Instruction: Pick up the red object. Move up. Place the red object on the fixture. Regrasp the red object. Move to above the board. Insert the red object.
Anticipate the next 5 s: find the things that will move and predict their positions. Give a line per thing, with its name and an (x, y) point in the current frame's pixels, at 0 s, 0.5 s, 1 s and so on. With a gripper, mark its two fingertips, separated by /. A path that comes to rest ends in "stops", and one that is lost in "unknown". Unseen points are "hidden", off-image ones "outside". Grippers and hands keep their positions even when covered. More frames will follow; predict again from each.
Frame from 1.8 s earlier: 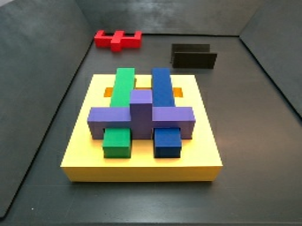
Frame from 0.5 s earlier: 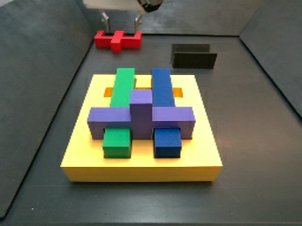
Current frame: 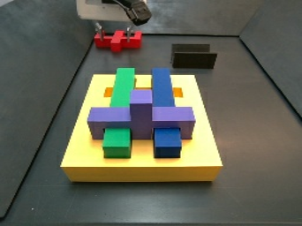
red three-pronged block: (118, 41) (118, 41) (118, 41) (117, 40) (116, 39) (115, 36) (116, 33) (117, 29) (121, 25) (132, 24) (144, 24)
robot gripper: (101, 41)/(128, 42) (99, 48)/(126, 49) (101, 47)/(128, 48) (107, 46)/(124, 47) (109, 45)/(121, 46) (109, 43)/(121, 43) (109, 39)/(121, 39) (110, 35)/(123, 36) (114, 32)/(127, 32) (125, 31)/(138, 31) (138, 30)/(151, 30)

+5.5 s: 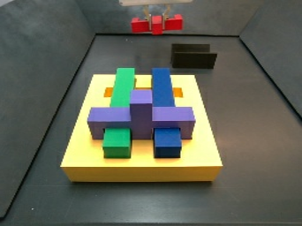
red three-pronged block: (157, 24) (168, 20) (179, 16) (187, 17) (193, 21) (197, 31) (195, 42) (196, 46) stops
robot gripper: (150, 30)/(164, 29) (161, 24)/(175, 23) (172, 18)/(187, 17) (181, 18)/(196, 18) (187, 21)/(203, 21) (193, 29)/(208, 28) (191, 40)/(206, 40) (192, 45)/(207, 45) (187, 46)/(214, 46) (188, 37)/(218, 37) (191, 25)/(221, 26)

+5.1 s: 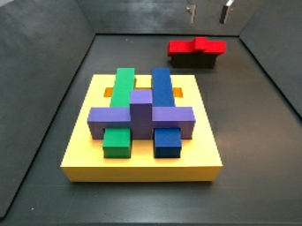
robot gripper: (192, 23)/(222, 24) (192, 12)/(221, 13) (193, 15)/(225, 19) (192, 23)/(225, 26) (192, 30)/(225, 33) (188, 39)/(220, 42) (184, 45)/(215, 47) (181, 47)/(212, 49) (182, 47)/(210, 49) (188, 46)/(207, 47) (190, 45)/(206, 46)

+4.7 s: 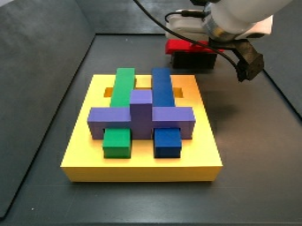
red three-pronged block: (195, 46) (195, 45) (194, 47) hidden hidden hidden hidden hidden (152, 12) (152, 47) (146, 56)
robot gripper: (190, 46)/(206, 47) (190, 45)/(206, 46) (190, 46)/(206, 47) outside outside outside outside outside outside (141, 37)/(165, 37) (134, 47)/(158, 47)

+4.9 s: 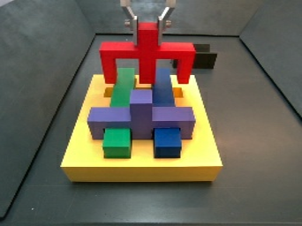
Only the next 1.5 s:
red three-pronged block: (147, 55) (141, 61) (142, 70) (142, 71)
robot gripper: (135, 45)/(159, 45) (130, 53)/(152, 53) (131, 62)/(153, 62) (131, 64)/(154, 64)

